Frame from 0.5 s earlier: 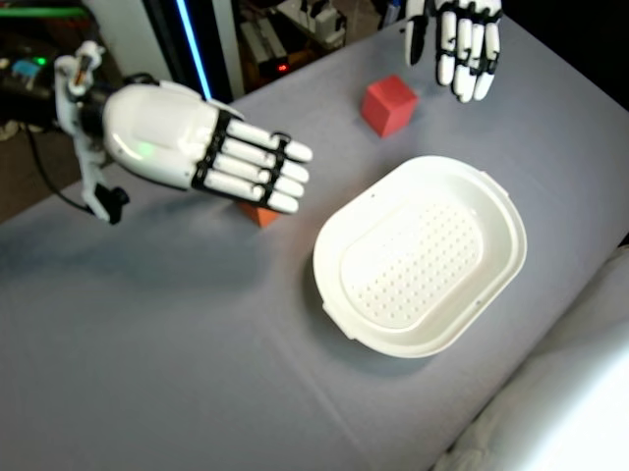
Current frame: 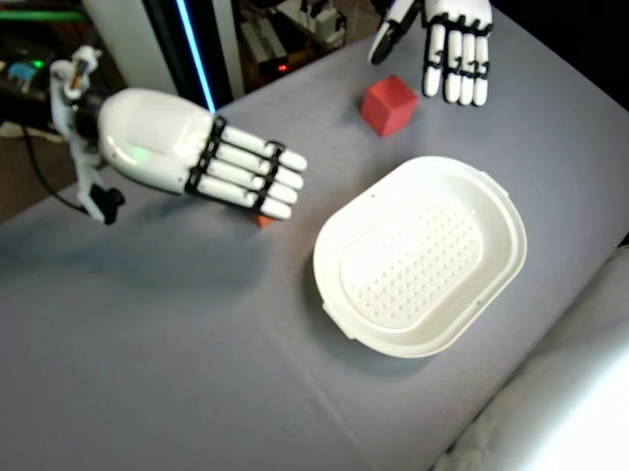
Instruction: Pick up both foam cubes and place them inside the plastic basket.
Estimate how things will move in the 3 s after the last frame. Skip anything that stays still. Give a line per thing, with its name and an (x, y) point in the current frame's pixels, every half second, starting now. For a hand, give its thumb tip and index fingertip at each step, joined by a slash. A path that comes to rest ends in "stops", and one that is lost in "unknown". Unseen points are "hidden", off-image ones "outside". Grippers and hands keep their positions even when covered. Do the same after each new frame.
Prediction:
red foam cube: (389, 105) (389, 105) (393, 102) (415, 103) (462, 164) (449, 185) (439, 201)
orange foam cube: (262, 191) (262, 191) (262, 188) (278, 182) (363, 229) (399, 250) (429, 268)
left robot hand: (234, 145)/(305, 164) (233, 166)/(304, 192) (241, 177)/(289, 207) (255, 171)/(303, 200) (337, 218)/(391, 259) (318, 176)/(381, 229) (303, 143)/(374, 204)
right robot hand: (374, 62)/(429, 95) (362, 84)/(401, 125) (374, 89)/(383, 132) (397, 84)/(411, 132) (434, 159)/(469, 195) (440, 125)/(508, 152) (445, 97)/(539, 117)

